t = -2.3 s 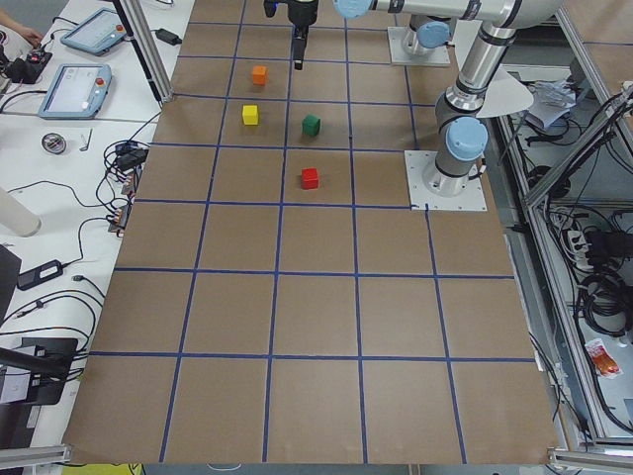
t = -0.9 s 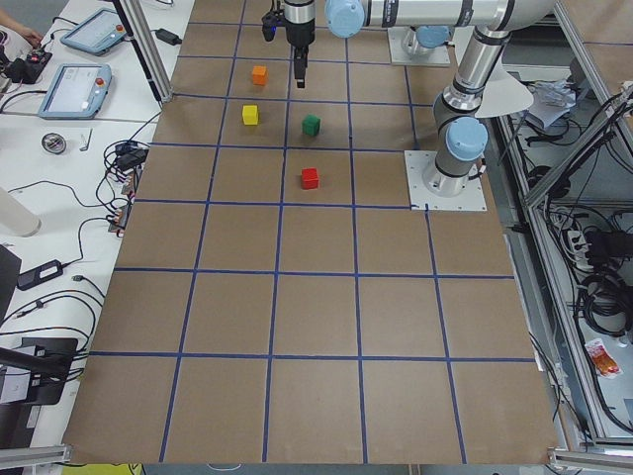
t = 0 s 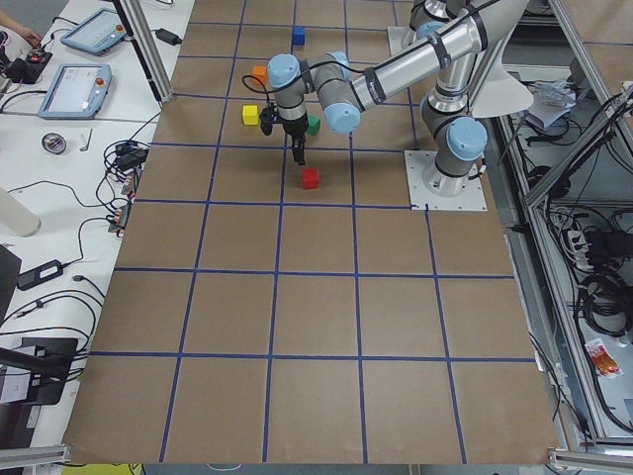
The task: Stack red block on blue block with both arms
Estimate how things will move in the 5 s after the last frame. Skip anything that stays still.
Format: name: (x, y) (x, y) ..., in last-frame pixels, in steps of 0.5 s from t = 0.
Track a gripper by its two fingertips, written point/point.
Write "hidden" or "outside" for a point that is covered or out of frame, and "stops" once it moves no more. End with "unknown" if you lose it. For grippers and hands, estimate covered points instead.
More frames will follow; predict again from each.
red block: (310, 178) (310, 178) (305, 172) (288, 150) (282, 120) (284, 85) (283, 88) (283, 92) stops
robot's left gripper: (302, 160)/(303, 139) (306, 182)/(306, 161) (310, 187)/(311, 171) (294, 170)/(296, 159) (274, 105)/(278, 94) (285, 85)/(287, 75) (285, 96)/(286, 86) (287, 103)/(288, 92) (280, 91)/(283, 75) (281, 86)/(289, 67) (288, 75)/(296, 55)

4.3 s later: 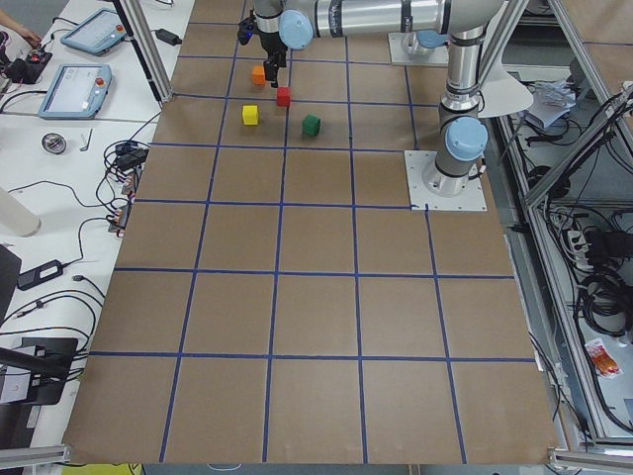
robot's left gripper: (276, 88)/(283, 70) (288, 79)/(295, 59) (286, 74)/(293, 54) (288, 75)/(291, 55) (291, 77)/(294, 57) stops
robot's right gripper: outside outside (313, 7)/outside (300, 25)/(302, 13) (290, 46)/(291, 33) (284, 68)/(286, 55) (285, 87)/(286, 73) (287, 98)/(290, 84) (289, 102)/(291, 88) (290, 105)/(293, 92) (291, 105)/(293, 97)

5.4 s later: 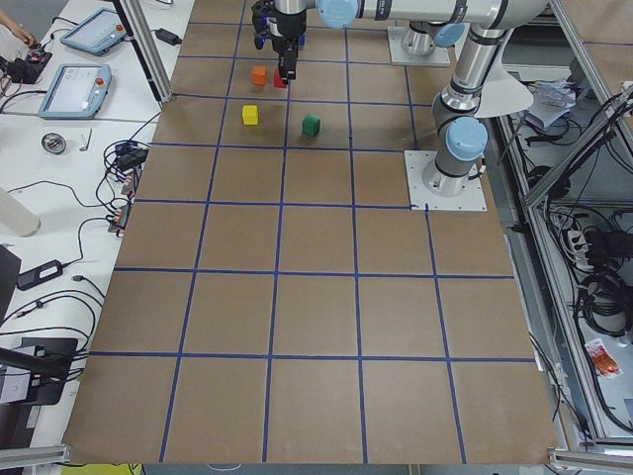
red block: (281, 78) hidden hidden hidden (300, 20) (299, 22) stops
robot's right gripper: (289, 92)/(291, 84) (292, 47)/(294, 39) (304, 23)/(304, 15) (311, 22)/(311, 14) (312, 20)/(312, 14) (314, 26)/(314, 19) (312, 29)/(312, 22) (310, 31)/(310, 24) stops

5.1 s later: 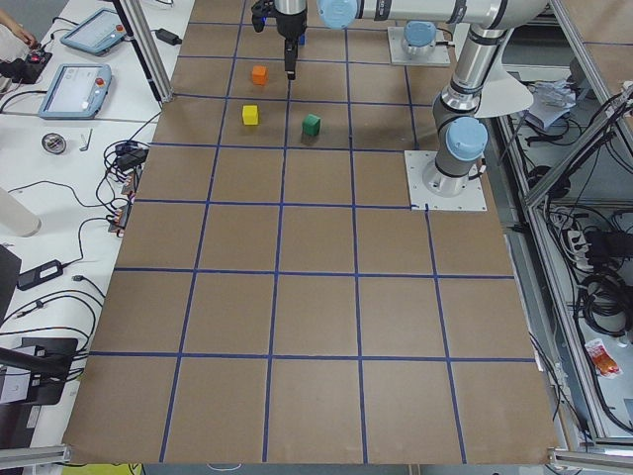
robot's right gripper: (308, 32)/(308, 26) (308, 32)/(308, 26) (309, 33)/(309, 25) (308, 30)/(308, 19) (310, 10)/outside outside outside outside stops

